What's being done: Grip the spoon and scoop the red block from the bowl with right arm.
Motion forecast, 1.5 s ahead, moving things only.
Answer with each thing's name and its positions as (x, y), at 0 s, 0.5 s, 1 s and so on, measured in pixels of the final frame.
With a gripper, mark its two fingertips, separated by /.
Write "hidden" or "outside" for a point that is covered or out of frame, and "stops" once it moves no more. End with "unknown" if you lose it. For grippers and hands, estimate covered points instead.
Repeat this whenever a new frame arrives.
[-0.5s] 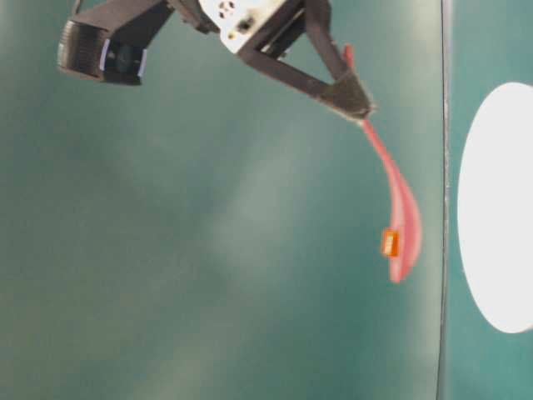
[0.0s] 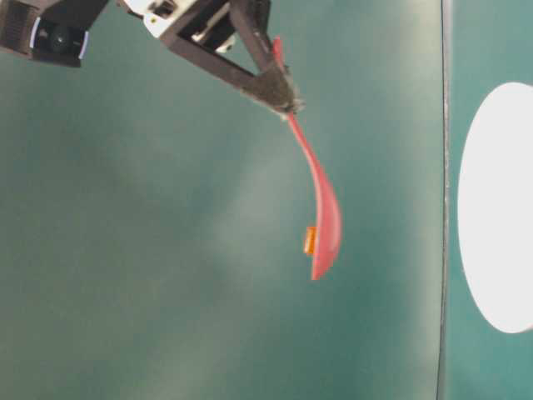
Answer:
red plastic spoon: (319, 177) (301, 174) stops
small red-orange block: (314, 241) (297, 238) stops
black robot gripper: (287, 116)/(301, 105) (272, 112)/(286, 102) stops

